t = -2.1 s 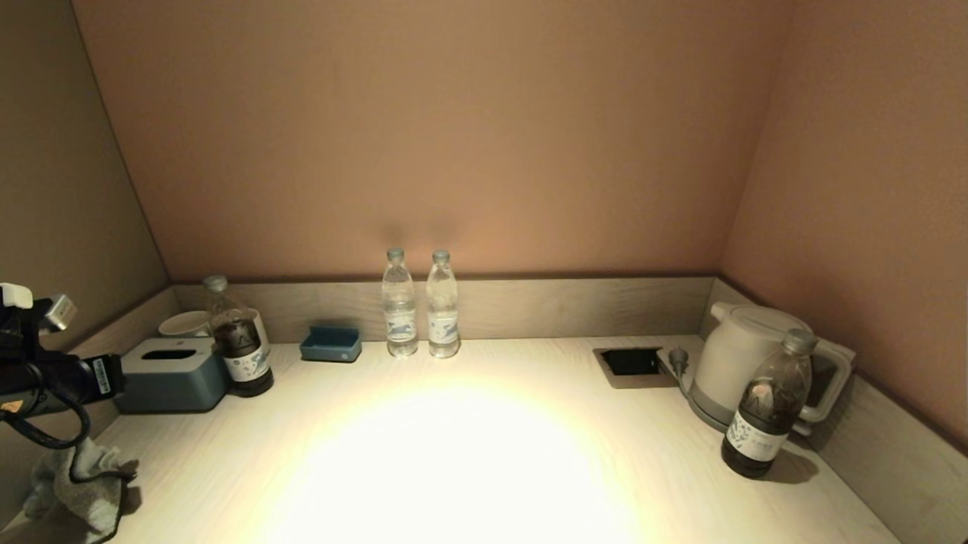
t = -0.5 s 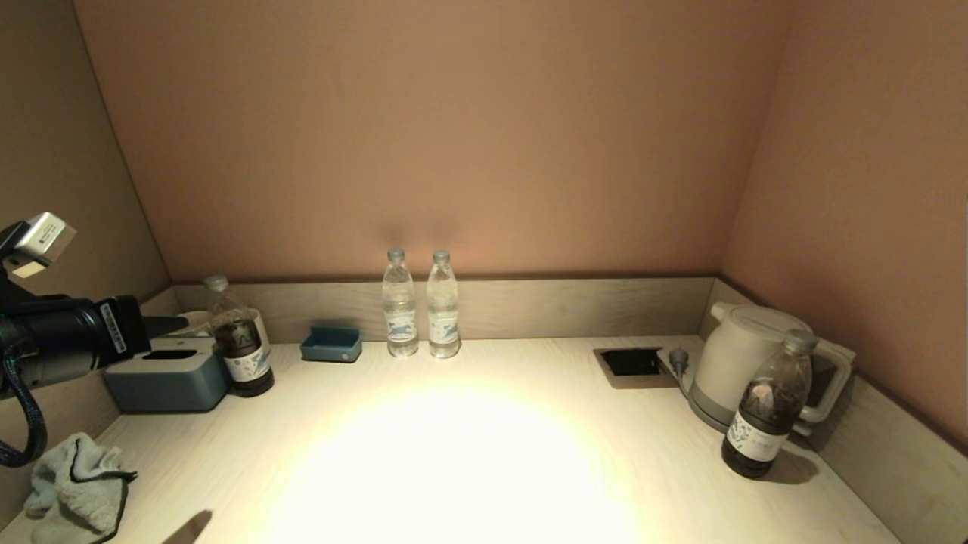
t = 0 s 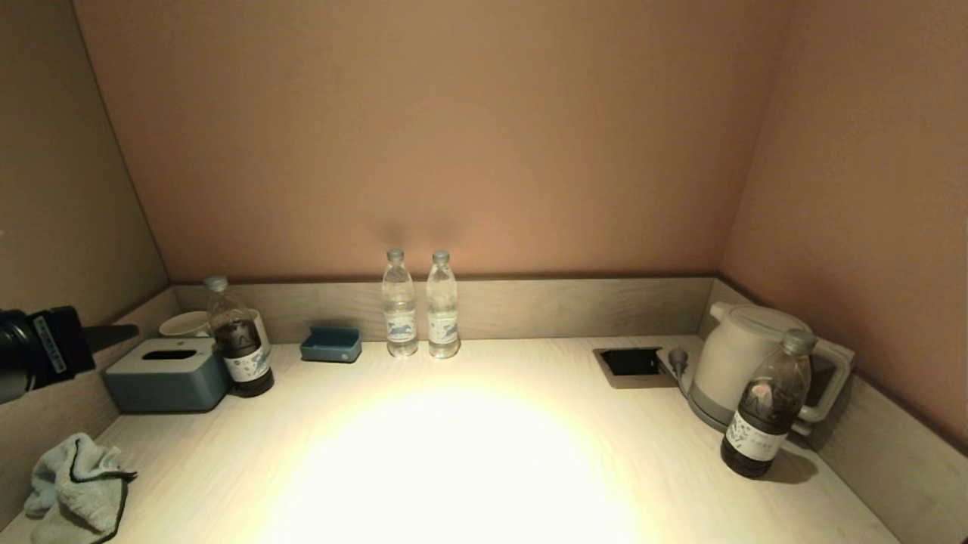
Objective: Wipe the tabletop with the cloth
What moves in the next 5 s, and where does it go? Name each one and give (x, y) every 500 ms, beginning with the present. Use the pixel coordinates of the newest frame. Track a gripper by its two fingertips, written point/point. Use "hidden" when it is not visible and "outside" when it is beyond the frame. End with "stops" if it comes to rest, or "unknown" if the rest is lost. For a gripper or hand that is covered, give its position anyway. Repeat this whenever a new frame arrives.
robot's left gripper: (132, 324)/(135, 324) (55, 343)/(58, 342) outside outside outside outside outside stops

